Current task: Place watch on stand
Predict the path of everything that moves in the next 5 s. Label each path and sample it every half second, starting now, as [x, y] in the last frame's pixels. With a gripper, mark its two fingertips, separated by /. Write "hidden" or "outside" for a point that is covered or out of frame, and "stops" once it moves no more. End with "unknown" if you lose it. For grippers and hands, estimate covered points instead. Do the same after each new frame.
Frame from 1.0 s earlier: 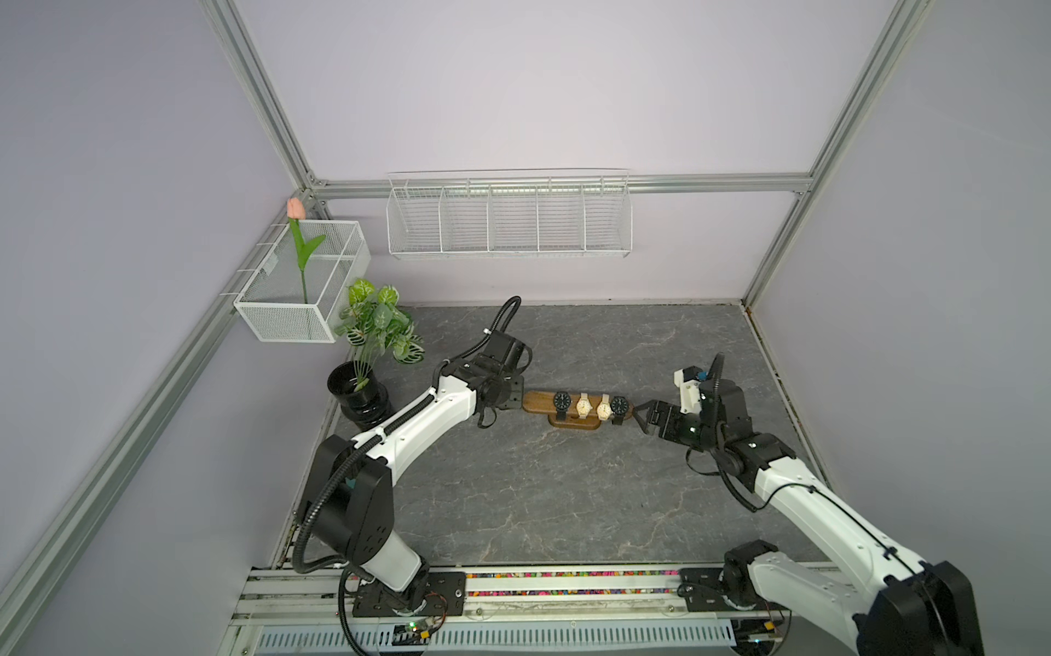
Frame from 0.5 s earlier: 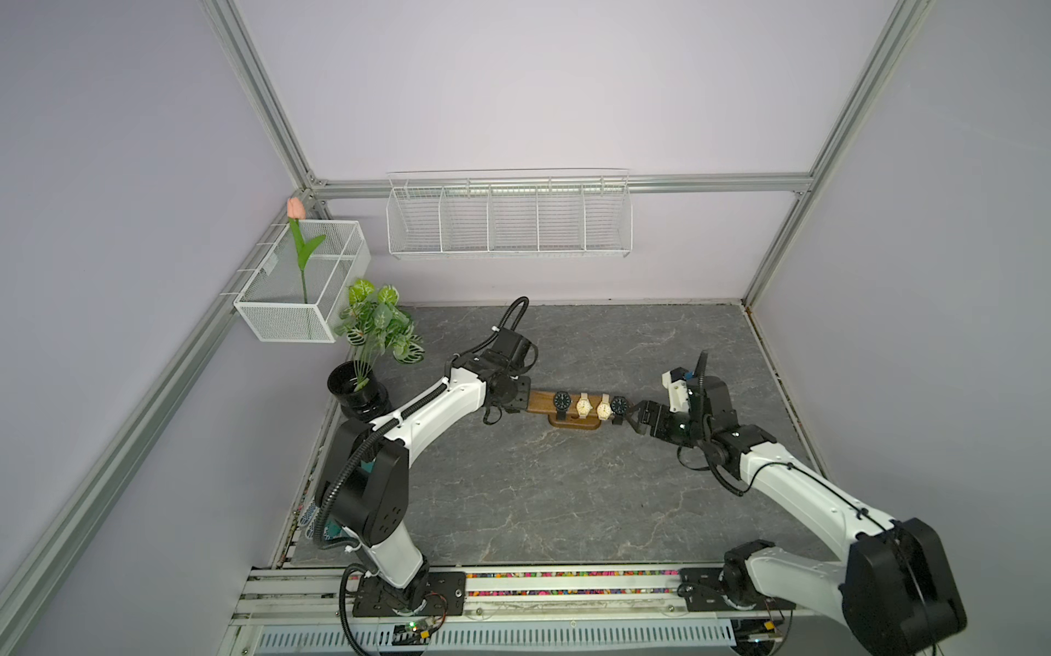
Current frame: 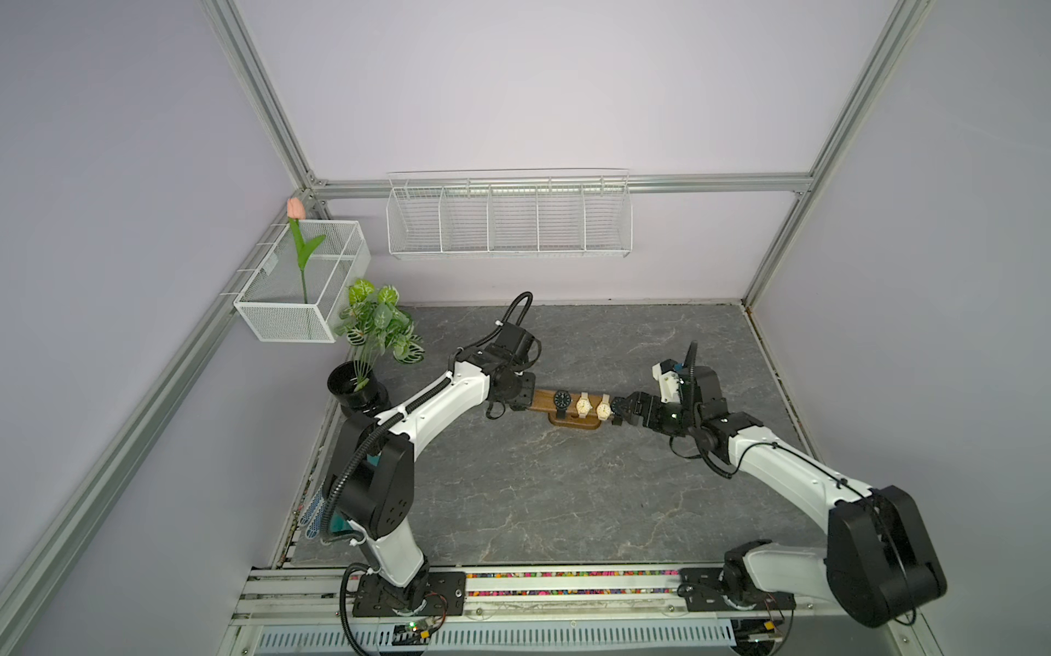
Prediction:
robot's left gripper: [509, 392]/[530, 395] [517, 395]/[538, 399] [523, 396]/[544, 401] [530, 398]/[550, 403] [528, 397]/[551, 403] [526, 395]/[554, 402] [481, 375]/[521, 378] [425, 386]/[472, 379] [389, 394]/[433, 381] stops
robot's right gripper: [616, 406]/[642, 415] [609, 403]/[637, 410] [611, 407]/[639, 414] [606, 405]/[632, 411] [605, 405]/[632, 410] [607, 405]/[637, 410] [633, 390]/[664, 393] [668, 391]/[704, 392] [688, 387]/[729, 389] [693, 395]/[731, 399] [695, 393]/[732, 397]

